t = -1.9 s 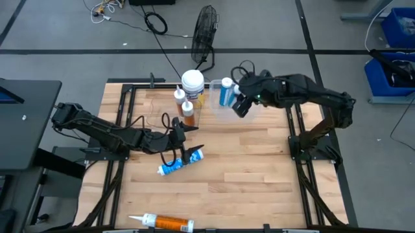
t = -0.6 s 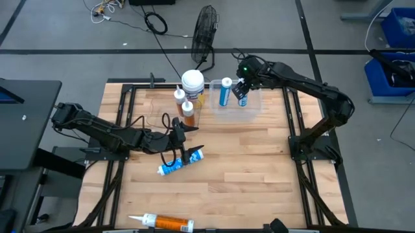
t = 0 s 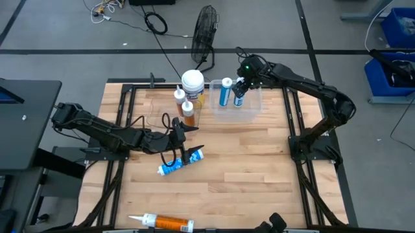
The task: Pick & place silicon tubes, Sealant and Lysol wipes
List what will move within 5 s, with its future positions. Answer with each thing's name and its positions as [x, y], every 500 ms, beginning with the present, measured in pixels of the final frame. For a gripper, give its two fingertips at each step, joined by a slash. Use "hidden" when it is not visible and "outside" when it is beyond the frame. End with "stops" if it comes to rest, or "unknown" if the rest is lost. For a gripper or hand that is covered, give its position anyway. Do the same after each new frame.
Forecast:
blue silicone tube with white cap: [181, 162] [181, 162] [181, 162] [181, 162] [181, 162] [181, 162] [181, 162] [181, 162] [182, 165] [193, 166] [193, 165]
robot's left gripper: [198, 129]/[203, 145] [198, 129]/[203, 145] [199, 129]/[203, 145] [198, 130]/[203, 146] [193, 126]/[197, 142] [190, 125]/[194, 142] stops
robot's right gripper: [238, 87]/[244, 82] [237, 89]/[247, 82] [243, 79]/[253, 70] [232, 114]/[233, 99] [214, 142]/[213, 127] [200, 158]/[197, 144] [197, 161]/[194, 148] [194, 164]/[190, 152] [198, 167]/[196, 159] [215, 171]/[213, 161] [217, 170]/[215, 159]

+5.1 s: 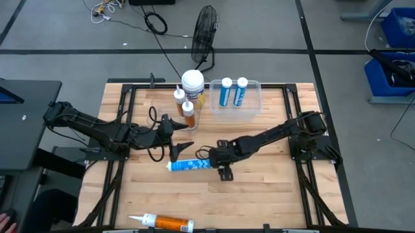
blue silicone tube with white cap: [193, 164] [191, 159] [189, 155] [191, 160] [191, 164] [196, 152] [199, 148] [191, 142] [184, 137] stops
robot's left gripper: [189, 127]/[193, 142] [189, 128]/[193, 144] [189, 128]/[193, 144] [189, 129]/[193, 145] [190, 132]/[192, 151] [168, 140]/[165, 164] [167, 134]/[166, 158] [179, 131]/[179, 155] [190, 128]/[190, 150] [190, 130]/[191, 144] [191, 129]/[191, 143]
robot's right gripper: [218, 170]/[217, 159] [200, 167]/[198, 152] [200, 163]/[199, 150] [204, 165]/[204, 157] [203, 170]/[202, 161] [210, 159]/[209, 148] [210, 153]/[209, 140] [205, 148]/[203, 135] [193, 145]/[192, 133] stops

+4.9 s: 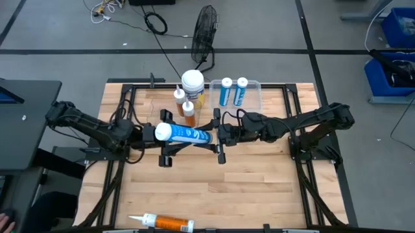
blue silicone tube with white cap: [184, 134] [187, 139] [191, 143] [195, 148] [197, 148] [198, 148] [198, 147] [198, 144] [207, 131] [221, 108] [225, 94]
robot's left gripper: [191, 130]/[191, 144] [193, 132]/[193, 146] [197, 138]/[197, 150] [198, 145]/[198, 156] [200, 146]/[200, 156] [201, 145]/[201, 156] [201, 145]/[201, 156] [201, 143]/[201, 156] [197, 136]/[199, 150] [194, 132]/[195, 146] [194, 132]/[195, 147]
robot's right gripper: [193, 143]/[192, 131] [194, 147]/[193, 130] [212, 151]/[212, 134] [216, 149]/[215, 132] [205, 152]/[202, 130] [199, 154]/[196, 132] [196, 149]/[194, 132] [196, 147]/[194, 136] [201, 134]/[202, 123] [218, 106]/[223, 96] [218, 86]/[224, 78]

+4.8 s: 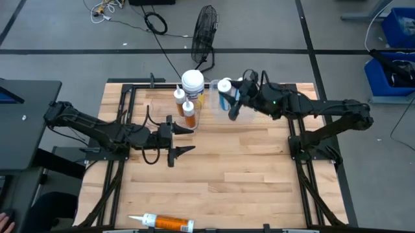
blue silicone tube with white cap: [224, 95] [226, 91] [230, 94] [233, 98] stops
robot's left gripper: [194, 132]/[195, 147] [194, 132]/[195, 147] [194, 132]/[195, 146] [194, 132]/[195, 146] [194, 132]/[195, 146] [194, 132]/[195, 146] [194, 132]/[195, 147] [189, 148]/[188, 163] [184, 175]/[181, 189] [173, 196]/[171, 210] [169, 210]/[167, 225]
robot's right gripper: [219, 92]/[225, 83] [219, 85]/[225, 77] [228, 87]/[234, 81] [231, 94]/[236, 88] [229, 95]/[235, 89] [229, 95]/[236, 88] [232, 94]/[239, 85] [228, 128]/[230, 116] [229, 144]/[229, 131] [225, 152]/[226, 140] [223, 152]/[224, 140]

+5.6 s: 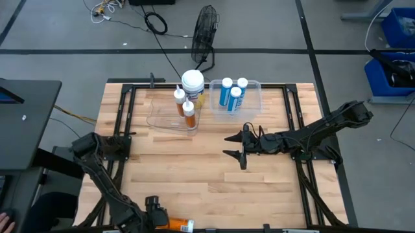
orange sealant tube with white nozzle: [165, 223] [165, 222] [166, 215] [167, 199] [177, 184] [180, 179] stops
robot's left gripper: [162, 215]/[162, 231] [161, 215]/[161, 230] [162, 208]/[162, 218] [161, 192]/[160, 202] [169, 176]/[167, 186] [172, 171]/[170, 182] [173, 169]/[171, 180] [177, 169]/[176, 180] [178, 168]/[177, 180] [180, 168]/[179, 181] [182, 165]/[181, 182]
robot's right gripper: [223, 151]/[224, 140] [223, 151]/[225, 140] [223, 151]/[225, 140] [224, 161]/[224, 149] [217, 175]/[215, 163] [201, 183]/[199, 166] [200, 191]/[197, 174] [198, 190]/[196, 178] [198, 187]/[196, 178] [197, 190]/[195, 181] [196, 190]/[194, 181]

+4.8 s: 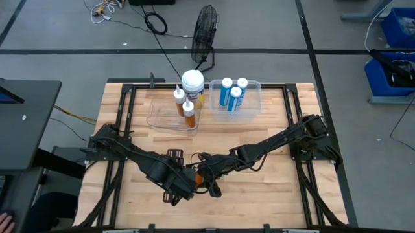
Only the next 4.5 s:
orange sealant tube with white nozzle: [182, 178] [181, 180] [184, 171] [186, 155] [189, 148] [201, 150] [207, 148] [197, 146] [187, 143] [180, 140]
robot's left gripper: [180, 165]/[179, 180] [186, 164]/[185, 183] [159, 142]/[159, 165] [146, 131]/[149, 156] [169, 153]/[166, 176] [171, 173]/[161, 196] [203, 167]/[192, 187] [189, 135]/[182, 153] [174, 132]/[168, 149] [166, 126]/[159, 144]
robot's right gripper: [197, 189]/[194, 180] [197, 191]/[195, 181] [197, 182]/[195, 171] [195, 160]/[194, 148] [195, 161]/[193, 148] [202, 165]/[199, 152] [221, 151]/[220, 137] [220, 161]/[218, 147] [197, 158]/[196, 146] [190, 153]/[191, 142]

